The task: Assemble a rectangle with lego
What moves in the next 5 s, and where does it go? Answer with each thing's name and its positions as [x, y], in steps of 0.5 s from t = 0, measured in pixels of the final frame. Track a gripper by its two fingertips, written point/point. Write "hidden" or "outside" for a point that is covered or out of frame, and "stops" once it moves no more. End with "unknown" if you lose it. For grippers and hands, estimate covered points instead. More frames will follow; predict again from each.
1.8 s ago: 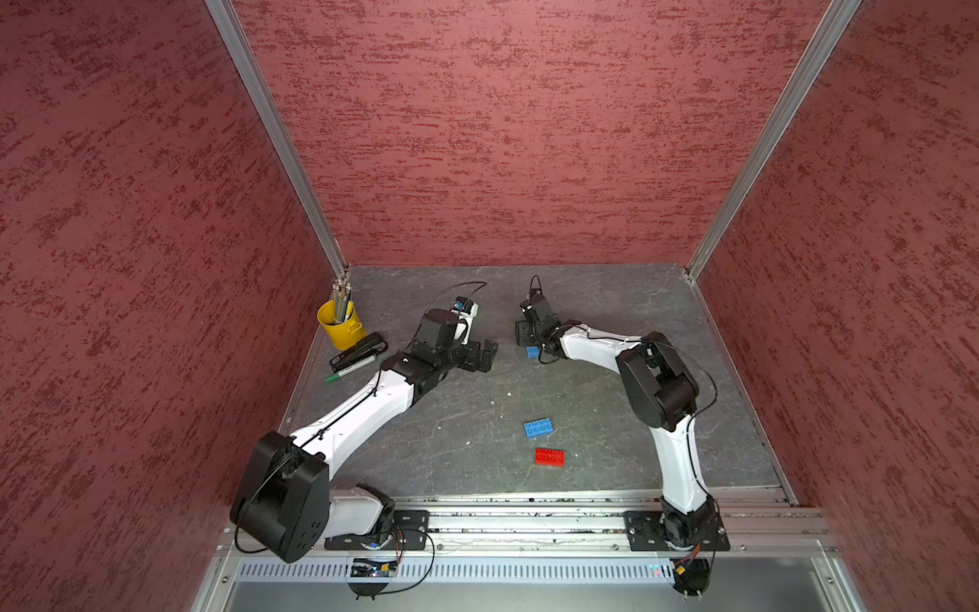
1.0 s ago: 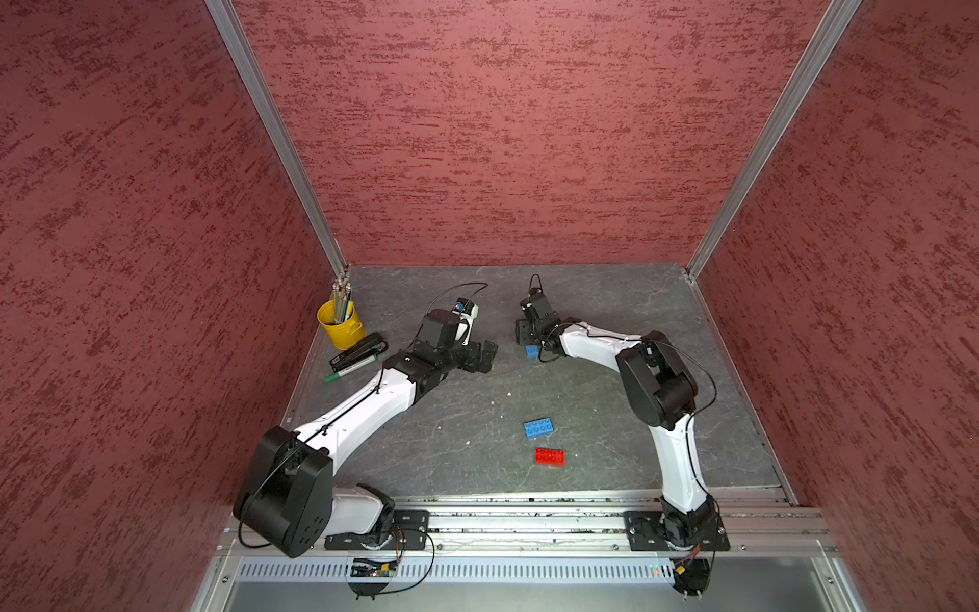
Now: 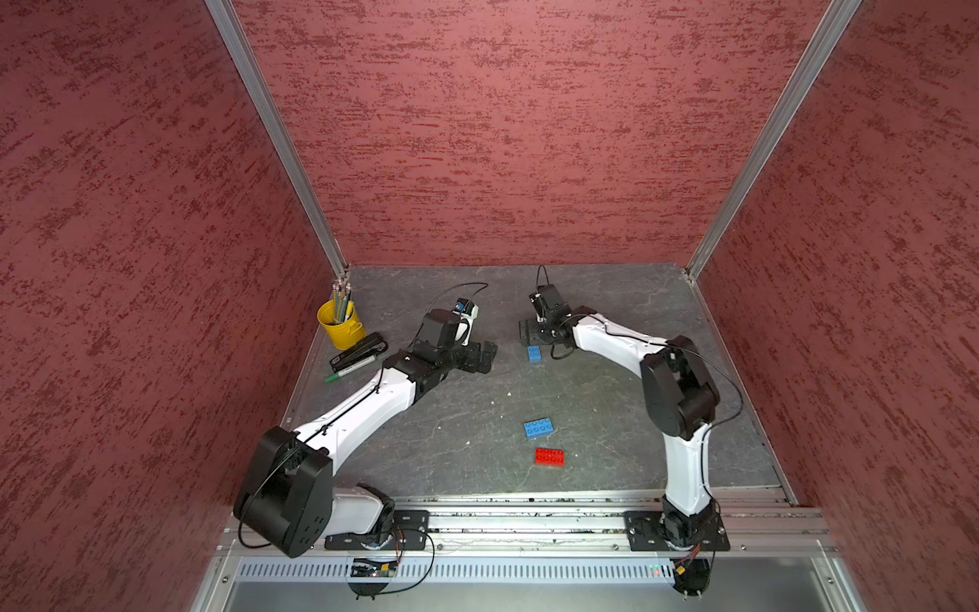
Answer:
robot's left gripper: [462, 339]/[496, 349] [464, 332]/[498, 336] [447, 368]/[482, 368] [429, 385]/[465, 380] [425, 390]/[461, 388] [426, 388]/[462, 387] [431, 383]/[467, 383] [445, 351]/[478, 351] [453, 349]/[485, 350] stops
robot's right gripper: [525, 333]/[554, 331] [547, 349]/[576, 350] [548, 420]/[576, 419] [542, 434]/[570, 432] [534, 466]/[567, 465] [531, 461]/[557, 461] [533, 449]/[557, 448] [528, 366]/[550, 365] [524, 353]/[545, 349] stops

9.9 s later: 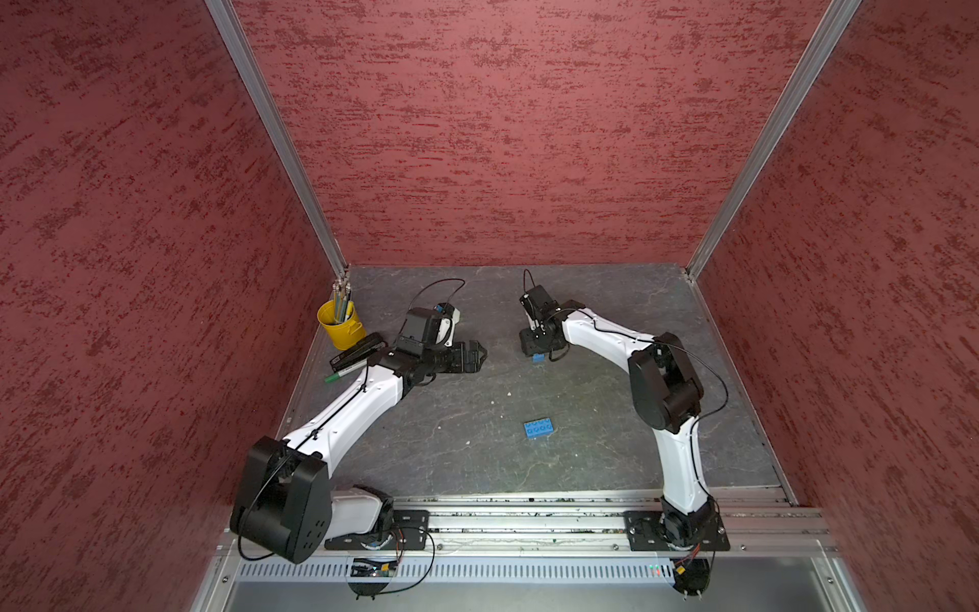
robot's left gripper: [453, 354]/[486, 354] [453, 356]/[486, 356] [451, 360]/[484, 360] [450, 360]/[483, 360] [450, 360]/[483, 360] [450, 360]/[483, 360] [450, 360]/[483, 360] [449, 359]/[483, 360] [448, 358]/[482, 359] [453, 360]/[486, 368] [467, 366]/[496, 389]
robot's right gripper: [528, 349]/[547, 344] [528, 349]/[547, 345] [531, 354]/[550, 350] [530, 354]/[550, 350] [531, 354]/[550, 350] [531, 355]/[551, 350] [532, 355]/[552, 350] [532, 354]/[552, 350] [533, 359]/[557, 353] [535, 352]/[563, 348] [530, 422]/[560, 415]

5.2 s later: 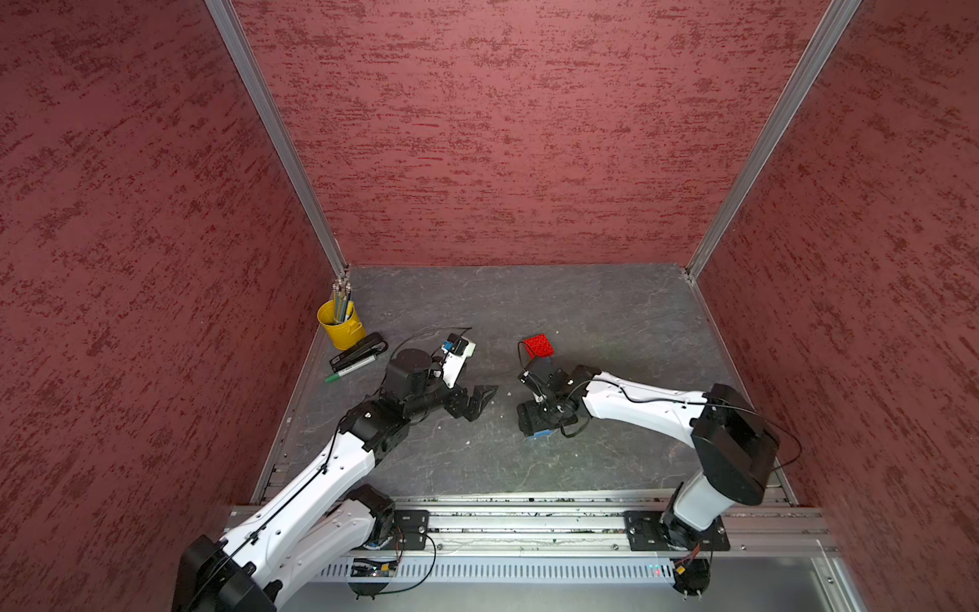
blue lego brick: [538, 428] hidden hidden hidden hidden hidden hidden [545, 356] stops
robot's left gripper: [467, 366]/[497, 389] [464, 365]/[495, 386] [489, 376]/[510, 412] [497, 378]/[513, 420] [498, 373]/[514, 412] stops
robot's right gripper: [522, 428]/[551, 420] [527, 430]/[549, 424] [530, 390]/[551, 384] [533, 363]/[552, 355] [537, 363]/[555, 356] [540, 364]/[558, 357] [539, 362]/[557, 355] stops

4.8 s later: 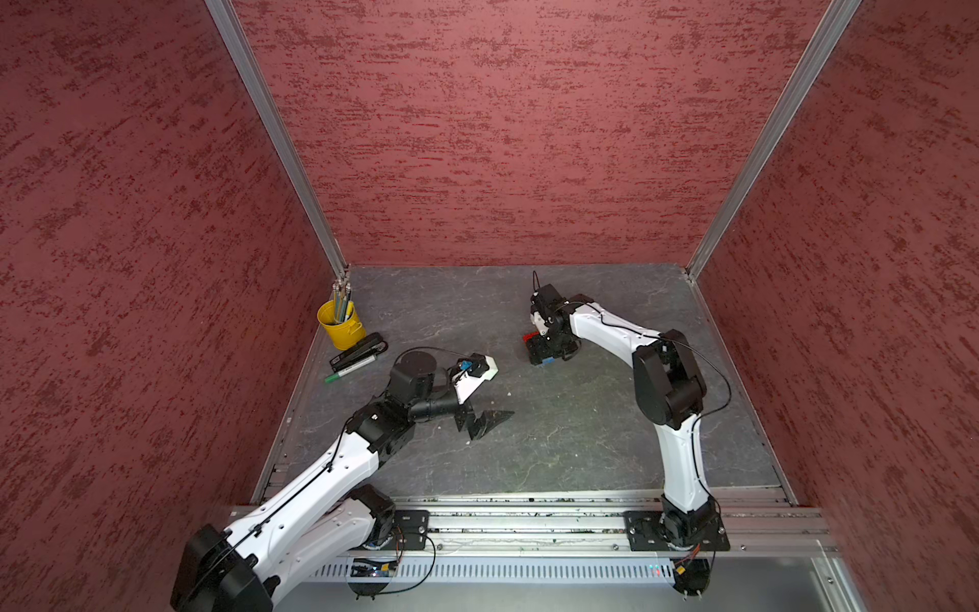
red lego brick: [535, 337] hidden hidden hidden hidden hidden [531, 370] stops
red lego brick: hidden [540, 346] hidden hidden hidden hidden [531, 382] stops
blue lego brick: [545, 356] [545, 356] [545, 356] [547, 361] [537, 376] [530, 390] stops
robot's left gripper: [496, 374]/[512, 413] [489, 365]/[509, 402] [487, 363]/[508, 400] [486, 363]/[507, 399] [473, 355]/[501, 386] [460, 351]/[492, 381] [449, 342]/[484, 365] [394, 339]/[432, 340] [383, 349]/[418, 348] [386, 339]/[421, 339] [386, 337]/[421, 337]
robot's right gripper: [534, 360]/[558, 352] [528, 342]/[554, 334] [527, 343]/[550, 335] [533, 348]/[553, 344] [526, 361]/[548, 361] [521, 381]/[543, 383] [514, 363]/[547, 363] [585, 338]/[617, 332] [611, 348]/[644, 346] [620, 343]/[654, 338] [630, 343]/[665, 341]

